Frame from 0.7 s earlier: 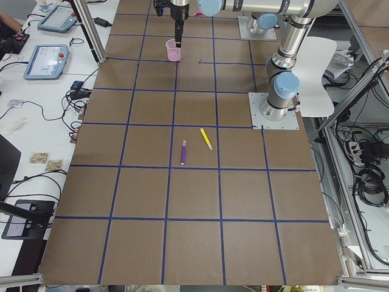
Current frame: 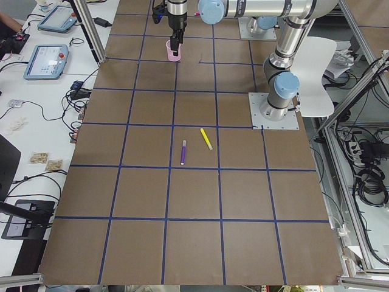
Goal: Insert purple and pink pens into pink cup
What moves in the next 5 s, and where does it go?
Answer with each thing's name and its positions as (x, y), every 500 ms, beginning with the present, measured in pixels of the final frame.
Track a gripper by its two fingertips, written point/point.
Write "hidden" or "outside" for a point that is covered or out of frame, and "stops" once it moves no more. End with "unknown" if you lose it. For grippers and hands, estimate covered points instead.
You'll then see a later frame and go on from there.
pink pen: (203, 13) (203, 13) (203, 13) (203, 13) (203, 13) (203, 13) (200, 11) (193, 8) (186, 4) (181, 11) (175, 19)
left gripper: (175, 55)/(176, 52) (176, 79)/(174, 75) (178, 102)/(172, 99) (181, 123)/(174, 122) (184, 143)/(176, 144) (186, 152)/(178, 153) (187, 153)/(179, 153) (186, 153)/(180, 153) (185, 152)/(181, 152) (183, 127)/(180, 128) (182, 102)/(179, 104)
right gripper: outside outside (185, 7)/(185, 4) (190, 9)/(189, 6) (196, 12)/(194, 9) (199, 15)/(197, 11) (195, 13)/(193, 10) (188, 8)/(187, 6) (181, 4)/(180, 1) (177, 9)/(175, 7) (172, 14)/(171, 12)

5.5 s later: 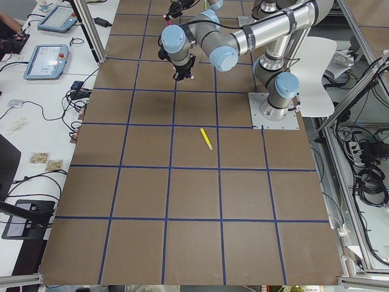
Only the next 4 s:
purple pen: (184, 76) (179, 57) (175, 37) (175, 32) (176, 31) hidden hidden hidden (175, 47)
pink pen: (170, 26) (171, 36) (172, 45) stops
left gripper: (181, 77)/(177, 80) (180, 58)/(177, 58) (180, 38)/(177, 37) (177, 32)/(174, 30) (173, 31)/(171, 29) (174, 36)/(171, 34) (174, 39)/(169, 37) (172, 34)/(165, 34) (171, 29)/(161, 31)

